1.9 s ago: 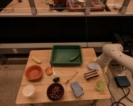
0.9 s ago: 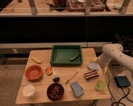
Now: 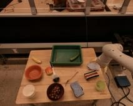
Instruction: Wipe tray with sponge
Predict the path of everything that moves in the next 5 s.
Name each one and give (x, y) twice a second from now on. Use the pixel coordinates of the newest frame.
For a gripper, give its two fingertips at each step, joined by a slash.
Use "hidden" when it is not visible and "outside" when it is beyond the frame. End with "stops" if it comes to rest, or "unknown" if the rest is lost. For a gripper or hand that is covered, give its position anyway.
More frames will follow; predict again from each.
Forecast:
blue sponge: (77, 89) (77, 89) (77, 89) (77, 89) (77, 89) (77, 89) (77, 89) (77, 89) (78, 90) (79, 89) (82, 81)
robot's right gripper: (102, 73)/(91, 63) (102, 74)/(89, 65) (99, 77)/(84, 71) (98, 77)/(82, 73) (91, 76)/(75, 78) (85, 83)/(69, 88) (84, 85)/(69, 91) (85, 85)/(70, 90) (81, 86)/(73, 89) (79, 87)/(75, 88) (82, 82)/(78, 82)

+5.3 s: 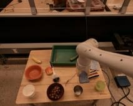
blue sponge: (84, 76) (85, 64) (85, 63) (83, 62) (78, 55) (72, 53) (67, 53) (67, 53) (63, 54) (63, 55) (64, 56)
robot's right gripper: (82, 75)/(78, 75) (84, 63)/(80, 63) (84, 61)/(81, 60) (83, 61)/(79, 60) (78, 53)/(74, 52) (72, 50)/(69, 49) (67, 52)/(65, 50) (67, 52)/(64, 50) (65, 53)/(62, 51) (61, 54)/(59, 53) (61, 55)/(59, 54)

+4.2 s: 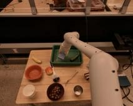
blue sponge: (62, 55) (63, 56) (64, 56) (65, 56) (66, 56) (66, 55) (67, 55) (67, 55) (65, 54) (62, 55) (60, 57)
robot's right gripper: (62, 53)/(60, 52) (60, 55)/(57, 53) (62, 55)/(60, 54) (67, 54)/(65, 53) (67, 54)/(65, 53) (67, 54)/(65, 53) (67, 54)/(65, 52) (68, 53)/(65, 51) (65, 52)/(63, 51) (61, 53)/(58, 52) (60, 54)/(57, 53)

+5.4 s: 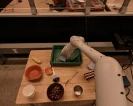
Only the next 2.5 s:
blue sponge: (63, 57) (66, 55) (63, 55) (59, 55) (58, 57) (63, 57)
robot's right gripper: (63, 56)/(61, 54) (67, 53)/(64, 52) (65, 52)/(63, 50) (59, 53)/(57, 51) (58, 54)/(56, 53) (63, 56)/(60, 55)

